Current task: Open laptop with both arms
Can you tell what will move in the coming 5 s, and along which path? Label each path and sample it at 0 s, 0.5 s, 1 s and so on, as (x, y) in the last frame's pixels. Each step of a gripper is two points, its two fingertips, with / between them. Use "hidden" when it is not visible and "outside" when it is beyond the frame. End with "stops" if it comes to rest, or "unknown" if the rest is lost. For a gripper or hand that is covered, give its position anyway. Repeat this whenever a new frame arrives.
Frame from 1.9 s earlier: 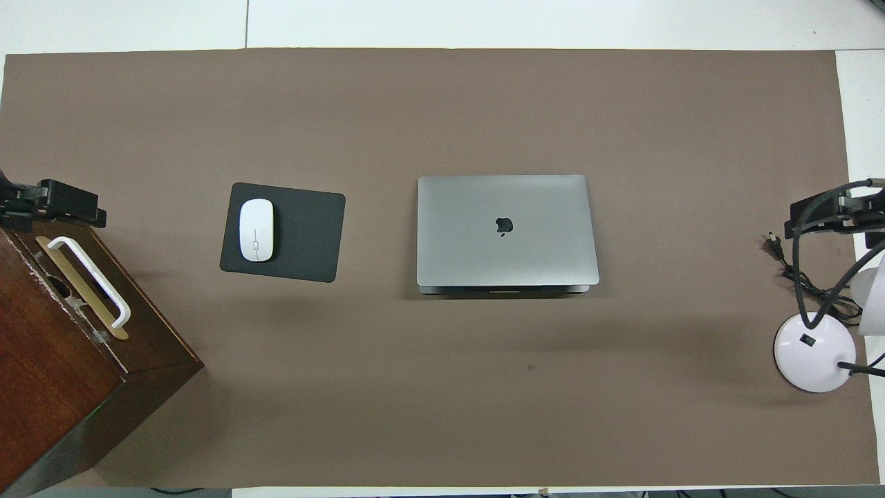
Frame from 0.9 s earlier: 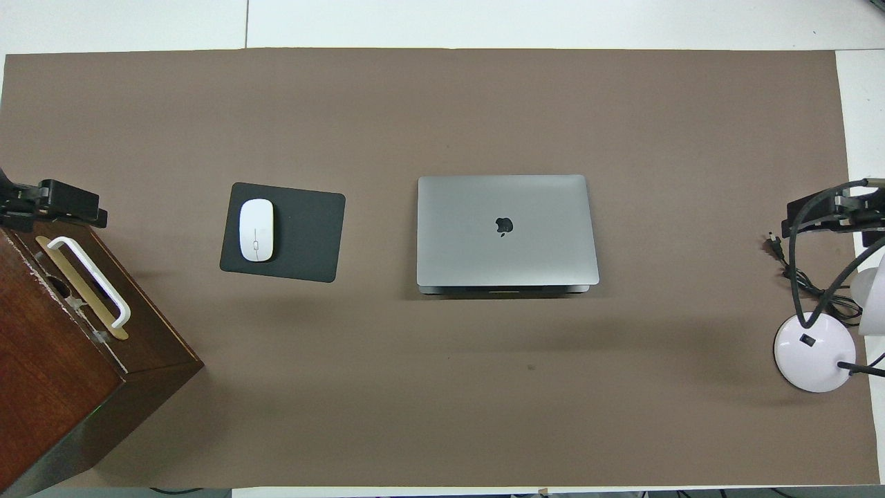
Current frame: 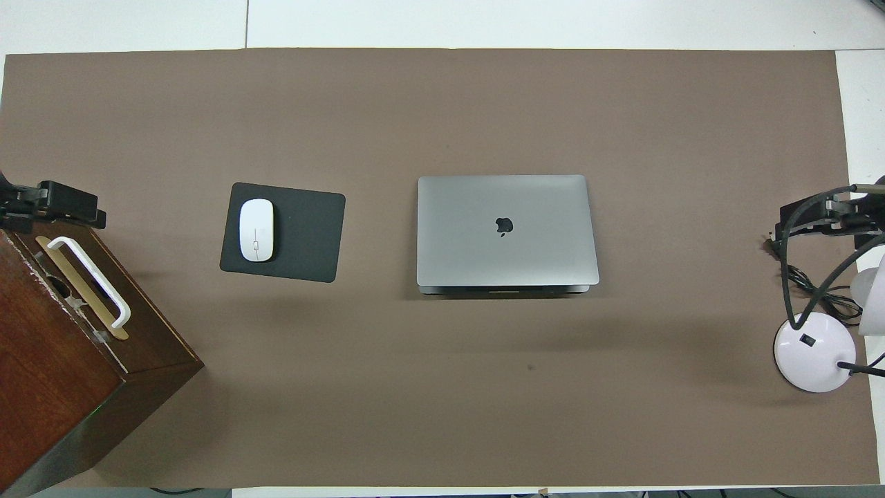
robot's left gripper: (96, 219)/(27, 224) (81, 218)/(56, 221) (82, 214)/(81, 214) (175, 212)/(174, 212) (258, 257)/(257, 257) (324, 291)/(324, 291) (367, 314)/(367, 314) (395, 313)/(395, 313) (404, 311)/(404, 311) (412, 310)/(412, 309) (426, 287)/(425, 287)
robot's right gripper: (857, 240)/(781, 233) (814, 242)/(748, 232) (737, 252)/(688, 236) (660, 291)/(616, 271) (617, 302)/(577, 278) (611, 325)/(572, 303) (592, 343)/(555, 317) (574, 346)/(537, 320) (560, 338)/(523, 314) (552, 331)/(516, 308) (546, 331)/(510, 309)

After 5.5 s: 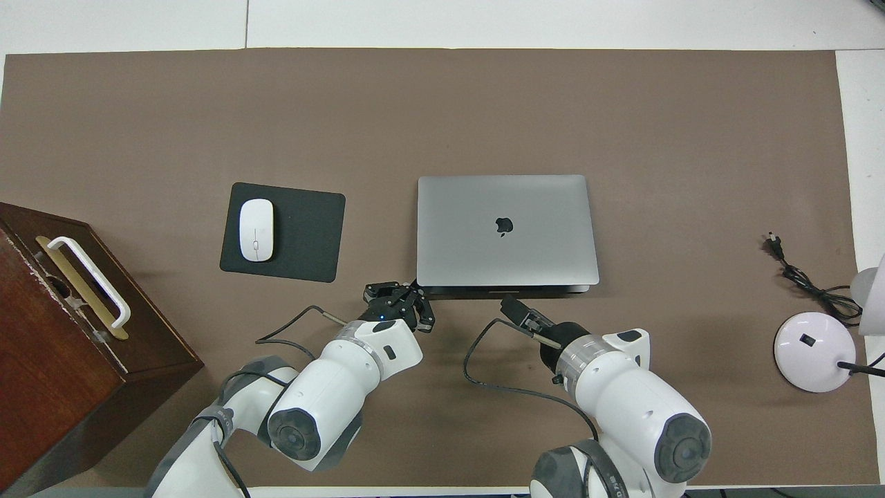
robot's right gripper: (543, 323)/(507, 300) (542, 309)/(507, 284) (538, 297)/(503, 272) (538, 295)/(503, 270) (537, 290)/(503, 264) (536, 281)/(502, 255) (532, 270)/(498, 243) (532, 239)/(499, 209) (525, 213)/(492, 180) (527, 188)/(493, 155) (530, 160)/(496, 124)

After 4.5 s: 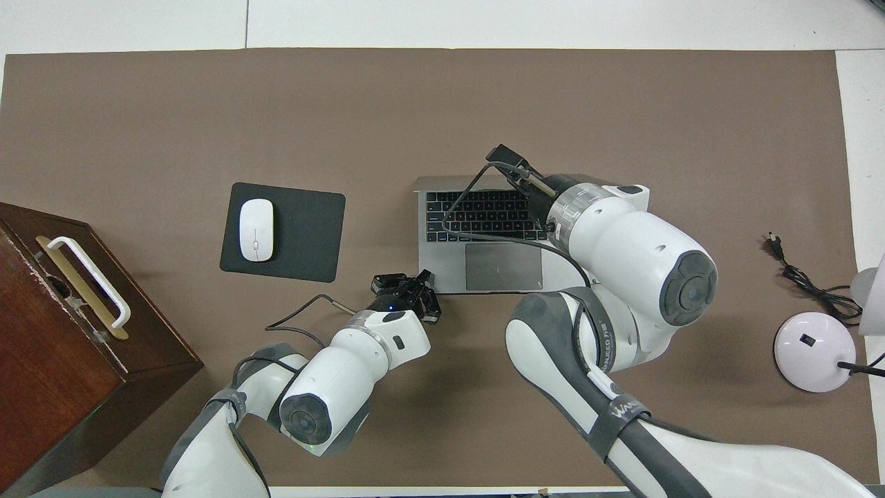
silver laptop: (506, 232) (506, 222) (507, 208) stops
robot's left gripper: (427, 272)/(427, 271) (427, 272)/(427, 271) (427, 272)/(427, 271) (427, 272)/(427, 271) (427, 272)/(427, 271) (427, 271)/(427, 271) (430, 271)/(430, 271) (444, 264)/(443, 264) (444, 267)/(444, 267) (440, 254)/(440, 254) (401, 241)/(401, 241)
robot's right gripper: (526, 188)/(493, 155) (530, 160)/(496, 125) (533, 133)/(499, 94) (545, 113)/(512, 73) (547, 112)/(513, 72) (494, 133)/(460, 85) (529, 153)/(480, 103) (688, 180)/(617, 151) (866, 204)/(783, 196) outside/(839, 212) (876, 213)/(802, 210)

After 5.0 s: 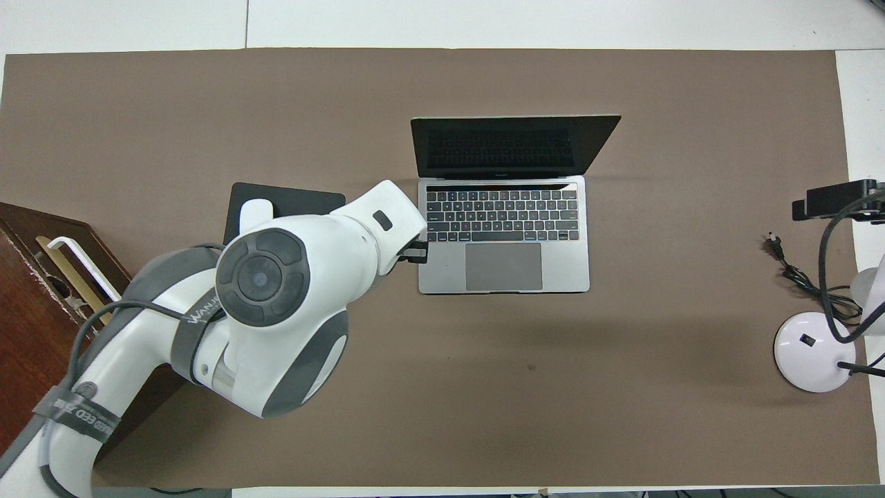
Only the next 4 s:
robot's left gripper: (396, 239)/(396, 239) (320, 238)/(320, 238) (263, 244)/(239, 240) (177, 233)/(109, 236) (101, 230)/(33, 243) (80, 224)/(10, 238) (107, 217)/(38, 230) (119, 221)/(50, 229) (115, 233)/(47, 240)
robot's right gripper: (873, 213)/(799, 210) (834, 215)/(760, 209) (824, 216)/(750, 209) (825, 217)/(750, 210) (852, 236)/(773, 230) (880, 236)/(798, 230) stops

